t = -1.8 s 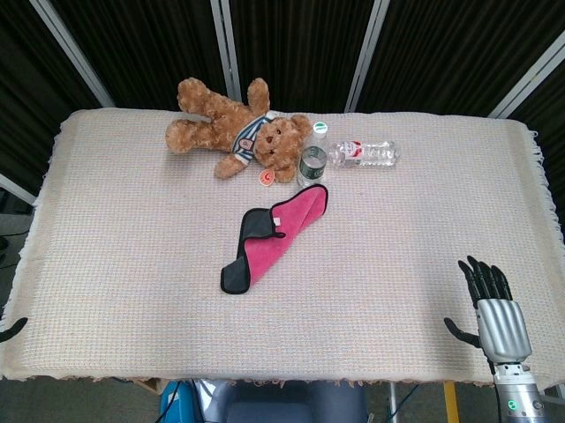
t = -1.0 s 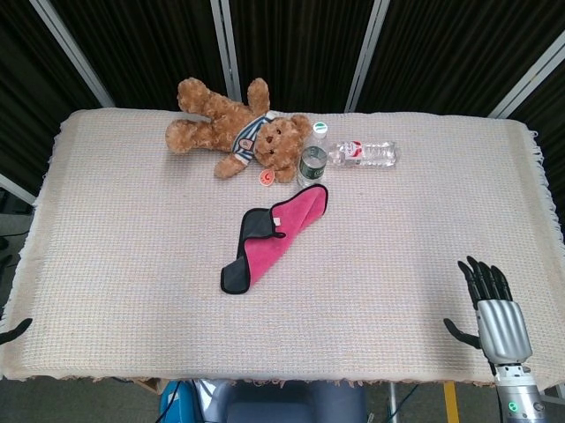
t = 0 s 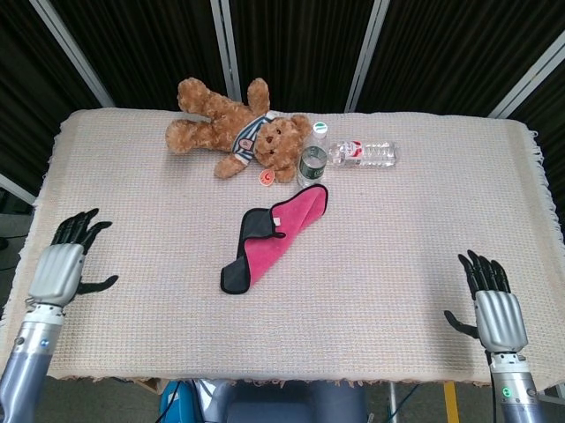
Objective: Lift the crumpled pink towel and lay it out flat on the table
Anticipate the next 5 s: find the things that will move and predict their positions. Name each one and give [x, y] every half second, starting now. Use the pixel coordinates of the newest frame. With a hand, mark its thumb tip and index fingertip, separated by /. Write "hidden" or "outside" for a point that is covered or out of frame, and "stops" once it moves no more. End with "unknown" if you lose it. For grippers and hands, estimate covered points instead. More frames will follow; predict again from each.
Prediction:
pink and grey towel: [272, 236] [272, 236] [272, 236] [272, 236] [272, 236] [272, 236] [272, 236] [272, 236] [276, 233] [288, 222] [310, 211]
left robot hand: [117, 277]/[111, 224] [194, 256]/[193, 218] [252, 244]/[255, 216] [272, 244]/[276, 221] [280, 245]/[282, 226] [275, 237]/[279, 228] [274, 233]/[275, 228] [275, 232]/[276, 229] [279, 218]/[280, 215] [301, 195]/[302, 191] [332, 170]/[332, 166]
right robot hand: [445, 311]/[459, 255] [447, 308]/[463, 251] [451, 305]/[468, 249] [454, 303]/[473, 248] [455, 303]/[474, 248] [455, 304]/[474, 249] [453, 305]/[472, 249] [453, 305]/[471, 249] [446, 306]/[464, 250] [434, 300]/[450, 242] [418, 287]/[434, 227]

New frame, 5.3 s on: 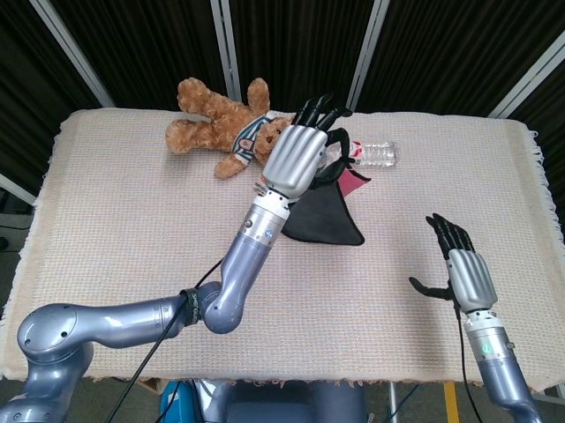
pink and grey towel: [325, 210] [330, 214] [342, 220] [339, 222] [334, 222] [328, 213] [336, 209] [338, 203] [340, 191] [341, 212] [337, 238]
left robot hand: [344, 160]/[345, 157] [350, 165]/[350, 162] [351, 171]/[353, 169] [350, 172]/[351, 169] [339, 167]/[341, 163] [320, 160]/[322, 157] [296, 165]/[298, 161] [288, 168]/[290, 164] [286, 166]/[288, 163] [276, 208]/[276, 205] [262, 256]/[263, 252]
right robot hand: [410, 278]/[426, 218] [380, 262]/[394, 201] [384, 243]/[400, 184] [371, 251]/[382, 202] [368, 253]/[378, 232] [384, 244]/[392, 243] [403, 223]/[412, 219] [392, 200]/[398, 192] [390, 193]/[397, 187] [393, 237]/[399, 230] [388, 278]/[393, 270]

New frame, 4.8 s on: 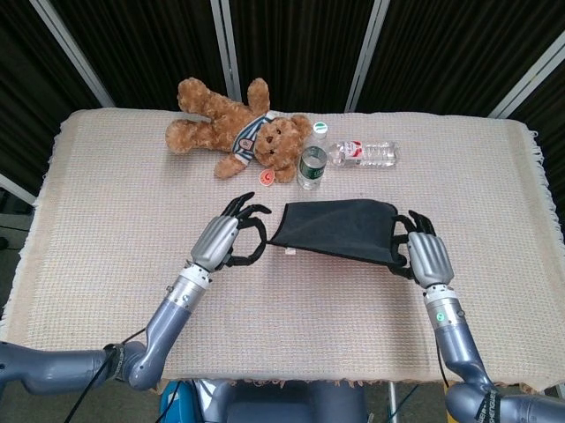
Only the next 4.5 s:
pink and grey towel: [339, 230] [333, 250] [331, 260] [328, 270] [326, 277] [326, 281] [327, 281] [329, 285] stops
left robot hand: [264, 244]/[265, 241] [260, 273]/[260, 270] [255, 290]/[256, 287] [248, 304]/[249, 300] [245, 314]/[246, 310] [245, 318]/[246, 314] [253, 319]/[254, 315] [258, 326]/[261, 316] [239, 330]/[247, 299] [210, 310]/[215, 274]
right robot hand: [391, 266]/[395, 258] [384, 297]/[388, 288] [385, 311]/[389, 302] [383, 326]/[388, 316] [384, 335]/[387, 326] [382, 340]/[385, 330] [383, 340]/[385, 330] [383, 345]/[386, 334] [388, 344]/[388, 321] [402, 326]/[402, 275]

